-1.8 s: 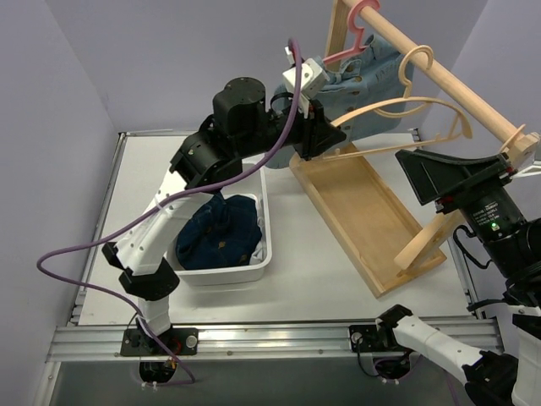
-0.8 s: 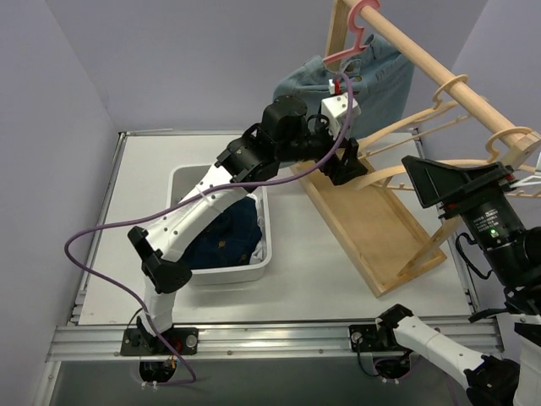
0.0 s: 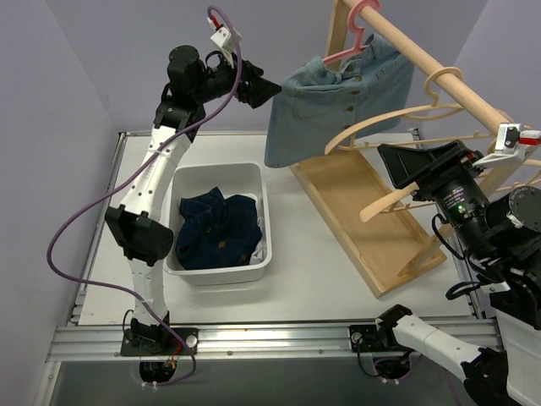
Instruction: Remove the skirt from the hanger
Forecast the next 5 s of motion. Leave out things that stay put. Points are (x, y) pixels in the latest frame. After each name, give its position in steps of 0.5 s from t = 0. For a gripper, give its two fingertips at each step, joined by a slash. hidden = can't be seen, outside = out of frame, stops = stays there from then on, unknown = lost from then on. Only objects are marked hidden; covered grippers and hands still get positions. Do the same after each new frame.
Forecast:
light blue denim skirt: (340, 100) (345, 101) (351, 99) (355, 101) (353, 103) (346, 114) (312, 130) (301, 122) (310, 126) (360, 120) (352, 130)
pink plastic hanger: (350, 59) (354, 59) (361, 57) (363, 56) (363, 56) (364, 62) (349, 78) (346, 78) (353, 78) (372, 75) (370, 79)
wooden hanger: (414, 125) (414, 141) (408, 138) (402, 134) (404, 128) (405, 122) (398, 127) (396, 129) (392, 127) (398, 132) (400, 139)
wooden hanger: (461, 183) (461, 194) (467, 203) (470, 207) (463, 200) (459, 189) (458, 180) (458, 173) (458, 171) (458, 173) (457, 178)
robot's left gripper: (264, 71)/(281, 86) (283, 78)/(292, 87) (311, 93)/(314, 96) (307, 89)/(307, 90) (302, 78)/(302, 78) (302, 72)/(302, 72) (288, 63)/(288, 64) (290, 46)/(290, 46) (296, 45)/(296, 45) (340, 104)/(350, 119) (334, 100)/(352, 120)
robot's right gripper: (382, 146)/(398, 151) (374, 140)/(392, 147) (368, 139)/(386, 145) (373, 139)/(392, 145) (374, 139)/(394, 145) (373, 140)/(394, 146) (366, 143)/(388, 149) (365, 143)/(388, 149) (366, 142)/(391, 148) (376, 145)/(401, 152) (386, 152)/(411, 158)

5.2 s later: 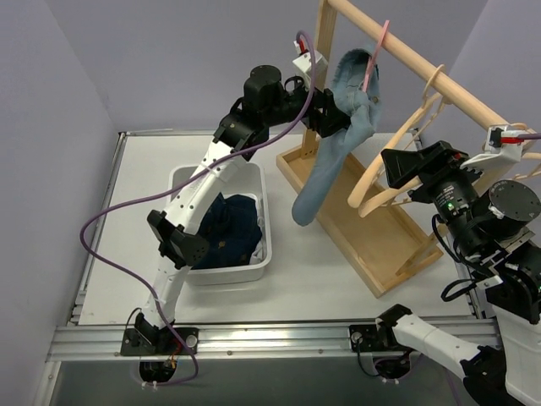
light blue denim skirt: (341, 135) (359, 134) (345, 123) (374, 110) (364, 106) (369, 101) (338, 139) (310, 187) (303, 189) (294, 184) (286, 184)
pink plastic hanger: (366, 81) (373, 81) (368, 81) (377, 76) (371, 67) (376, 54) (352, 93) (324, 138) (317, 137) (309, 138) (299, 133)
wooden hanger: (400, 142) (404, 142) (400, 140) (394, 133) (395, 127) (397, 127) (393, 126) (400, 127) (410, 126) (397, 124) (397, 126)
wooden hanger: (456, 179) (456, 177) (456, 176) (459, 173) (459, 173) (459, 173) (460, 173) (456, 176) (457, 176) (460, 193) (470, 207)
robot's left gripper: (333, 102)/(353, 119) (323, 88)/(350, 94) (337, 93)/(356, 102) (345, 109)/(347, 110) (337, 101)/(339, 102) (335, 93)/(337, 94) (309, 130)/(311, 131) (288, 165)/(290, 167) (279, 163)/(281, 165) (273, 164)/(276, 166) (265, 160)/(268, 162)
robot's right gripper: (385, 151)/(410, 158) (378, 154)/(402, 161) (381, 155)/(405, 162) (381, 155)/(405, 163) (382, 152)/(407, 160) (379, 152)/(405, 160) (344, 147)/(371, 150) (316, 135)/(341, 134) (314, 144)/(339, 144) (325, 151)/(346, 149) (290, 120)/(312, 118)

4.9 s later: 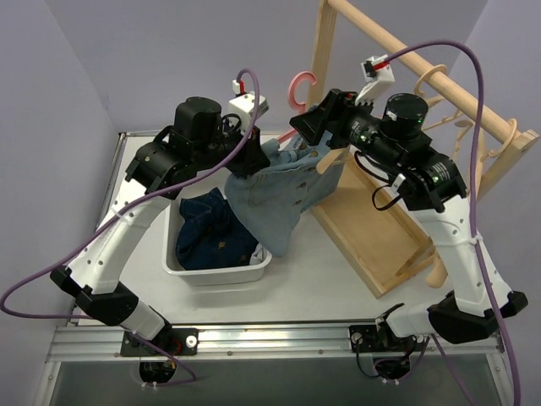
light blue denim skirt: (286, 184) (286, 190) (287, 198) (283, 207) (284, 207) (283, 208) (284, 209) (282, 207) (284, 202) (288, 199) (260, 202)
pink plastic hanger: (299, 133) (301, 137) (304, 142) (308, 152) (309, 151) (311, 152) (314, 156) (311, 155) (309, 145) (305, 122) (302, 117)
wooden hanger: (397, 125) (397, 131) (396, 132) (402, 134) (397, 133) (400, 134) (400, 135) (404, 136) (406, 138) (406, 140) (400, 137)
wooden hanger: (471, 207) (464, 202) (452, 191) (456, 179) (455, 178) (455, 181) (455, 179) (455, 179) (456, 177) (453, 183) (457, 187)
robot's left gripper: (266, 160)/(269, 162) (266, 164)/(268, 166) (267, 167)/(273, 171) (267, 144)/(286, 167) (261, 146)/(282, 164) (273, 155)/(274, 155) (263, 153)/(264, 154) (235, 152)/(236, 152) (229, 162)/(229, 163) (242, 162)/(243, 163) (244, 129)/(244, 130)
robot's right gripper: (292, 120)/(313, 118) (289, 122)/(310, 117) (295, 123)/(297, 122) (296, 134)/(299, 133) (299, 133)/(301, 133) (300, 137)/(302, 137) (319, 137)/(322, 137) (329, 138)/(331, 139) (335, 135)/(338, 136) (331, 103)/(333, 104) (331, 84)/(332, 86)

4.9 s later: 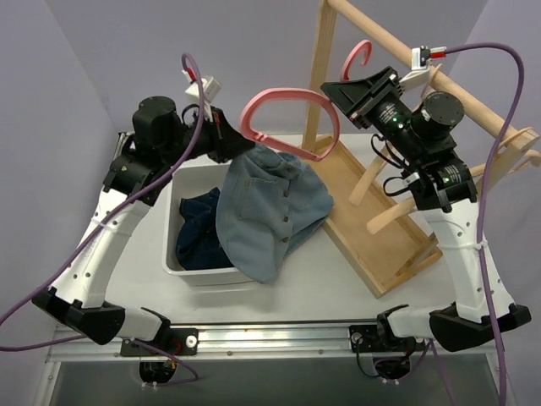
light blue denim skirt: (269, 208) (208, 169) (207, 193) (176, 165) (194, 198) (216, 226) stops
pink plastic hanger: (298, 114) (331, 136) (328, 143) (327, 145) (325, 152) (324, 159) (324, 165) (322, 172) (326, 181) (326, 174) (319, 151)
wooden hanger: (401, 138) (398, 134) (409, 142) (403, 140) (399, 135) (397, 132) (401, 134) (409, 132) (420, 124) (420, 124) (421, 130)
wooden hanger: (455, 184) (469, 206) (464, 202) (457, 196) (455, 191) (456, 190) (459, 192) (457, 194) (459, 187) (456, 184) (455, 189)
robot's left gripper: (253, 141)/(253, 142) (178, 76)/(179, 77) (171, 75)/(171, 76) (123, 62)/(124, 62) (210, 99)/(210, 100) (222, 166)/(223, 166) (233, 214)/(234, 214) (217, 188)/(242, 186) (241, 130)/(260, 150) (276, 175)/(285, 192) (278, 159)/(278, 160)
robot's right gripper: (324, 85)/(325, 86) (362, 101)/(364, 102) (357, 112)/(359, 113) (356, 114)/(358, 115) (351, 121)/(353, 122) (351, 128)/(353, 129) (351, 133)/(353, 134) (341, 143)/(343, 143) (338, 155)/(340, 155) (339, 149)/(341, 149) (328, 138)/(359, 139)

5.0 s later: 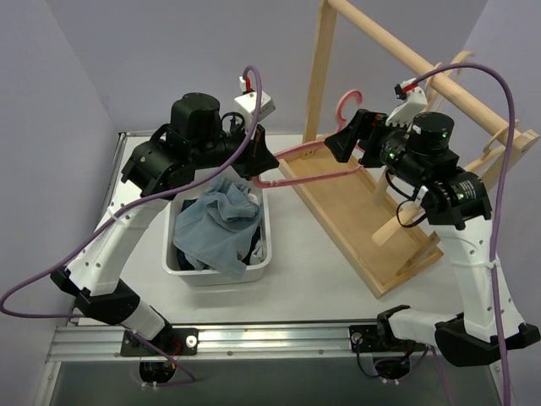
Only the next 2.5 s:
pink plastic hanger: (317, 155) (341, 99) (367, 84) (369, 102) (375, 98) (368, 96)
wooden hanger: (422, 129) (413, 144) (389, 127) (400, 132) (401, 127) (393, 121)
wooden hanger: (453, 188) (475, 211) (463, 191) (447, 173) (452, 168) (452, 173)
robot's left gripper: (278, 163)/(278, 164) (291, 118)/(292, 119) (319, 104)/(320, 104) (311, 120)/(319, 127) (276, 143)/(301, 157) (249, 193)/(272, 199)
robot's right gripper: (327, 140)/(357, 141) (381, 137)/(398, 121) (399, 143)/(416, 128) (369, 153)/(393, 152) (351, 190)/(377, 187) (352, 239)/(376, 234)

